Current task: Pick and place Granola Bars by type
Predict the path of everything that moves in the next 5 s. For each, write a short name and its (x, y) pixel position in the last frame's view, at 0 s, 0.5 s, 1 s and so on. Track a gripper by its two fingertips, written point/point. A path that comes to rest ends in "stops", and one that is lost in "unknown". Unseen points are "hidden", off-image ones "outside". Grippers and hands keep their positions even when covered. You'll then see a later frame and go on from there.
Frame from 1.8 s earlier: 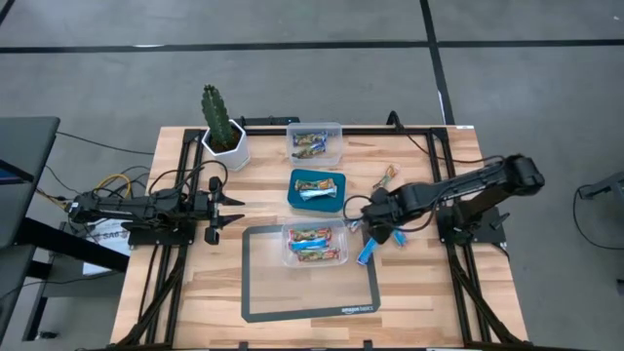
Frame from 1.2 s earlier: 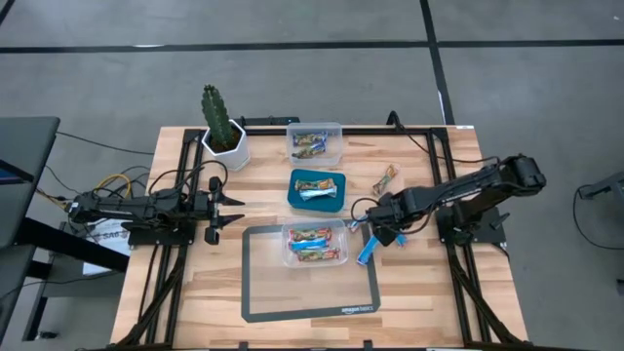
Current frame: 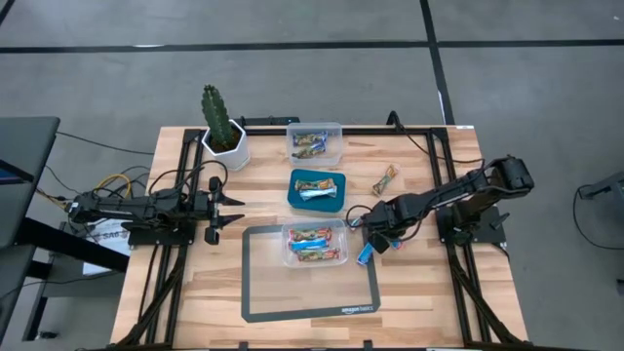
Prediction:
blue granola bar with red ends: (390, 234) (378, 223) (355, 225) (330, 230) (313, 241) hidden hidden hidden (321, 250) stops
robot's right gripper: (390, 234)/(390, 234) (378, 223)/(378, 223) (352, 221)/(352, 221) (327, 229)/(327, 228) (320, 241)/(320, 240) (320, 244)/(320, 243) (322, 245)/(321, 242) (324, 238)/(324, 230) (365, 219)/(369, 211) (377, 247)/(377, 239) (372, 249)/(368, 242)

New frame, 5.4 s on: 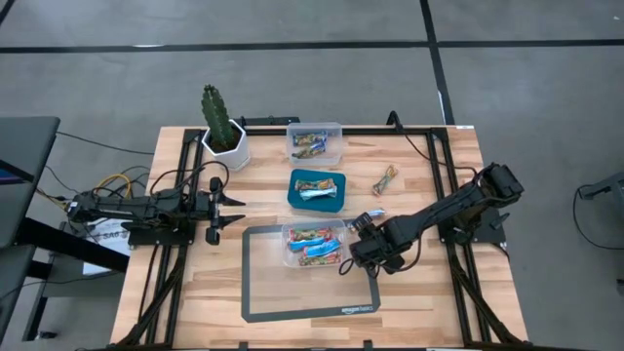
blue granola bar: hidden hidden hidden hidden (340, 212) (334, 157) (335, 136) (324, 132) hidden hidden hidden
robot's right gripper: (371, 248)/(365, 240) (372, 254)/(364, 244) (368, 251)/(366, 248) (360, 248)/(359, 245) (337, 213)/(337, 210) (322, 153)/(323, 151) (327, 133)/(328, 130) (322, 131)/(323, 129) (311, 131)/(311, 129) (311, 142)/(311, 140) (312, 143)/(312, 139)

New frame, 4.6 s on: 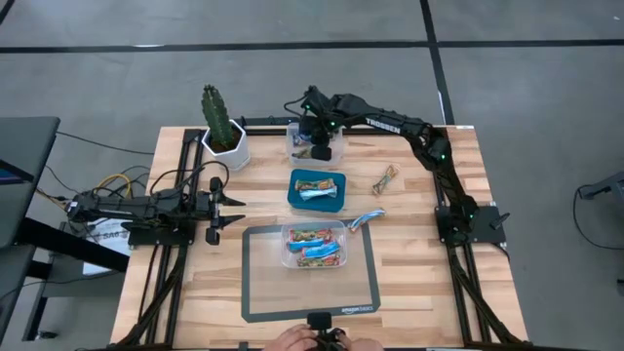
light blue and white granola bar: (367, 218) (367, 218) (367, 218) (367, 218) (367, 218) (367, 218) hidden hidden hidden hidden (337, 187)
robot's right gripper: (312, 142)/(312, 140) (313, 144)/(313, 137) (319, 143)/(321, 133) (358, 167)/(361, 157) (381, 212)/(381, 202) (374, 219)/(372, 207) (367, 224)/(365, 212) (366, 223)/(365, 216) (363, 220)/(363, 218) (366, 196)/(366, 195) (344, 182)/(345, 181)

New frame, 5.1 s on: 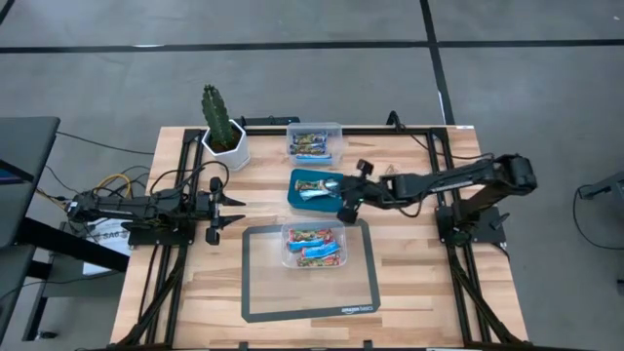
light blue and white granola bar: (337, 187) (326, 193) (317, 197) stops
robot's right gripper: (338, 186)/(338, 185) (320, 191)/(320, 190) (319, 192)/(319, 191) (318, 195)/(319, 188) (348, 188)/(351, 179) (381, 194)/(379, 185) (381, 190)/(375, 180) (386, 190)/(379, 181) (385, 189)/(379, 181) (381, 185)/(380, 183) (378, 186)/(377, 184)

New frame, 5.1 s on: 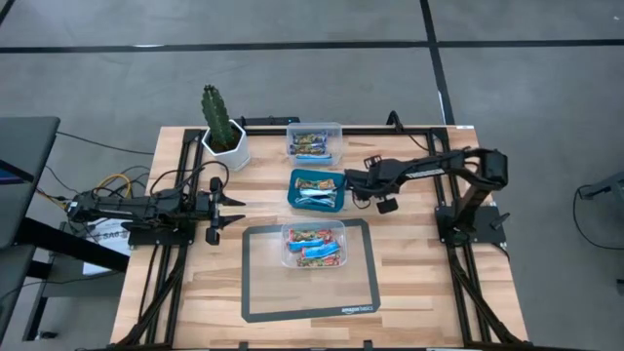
robot's right gripper: (378, 185)/(377, 183) (378, 181)/(378, 179) (370, 179)/(370, 177) (333, 184)/(333, 182) (308, 192)/(308, 190) (314, 194)/(314, 192) (313, 196)/(313, 189) (321, 198)/(322, 189) (346, 205)/(348, 197) (359, 223)/(359, 216) (370, 224)/(370, 217)

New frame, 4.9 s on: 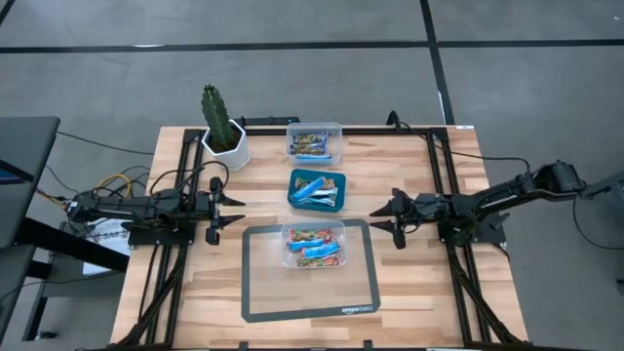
robot's right gripper: (369, 224)/(369, 217) (373, 223)/(372, 216) (384, 222)/(383, 214) (384, 213)/(383, 206) stops

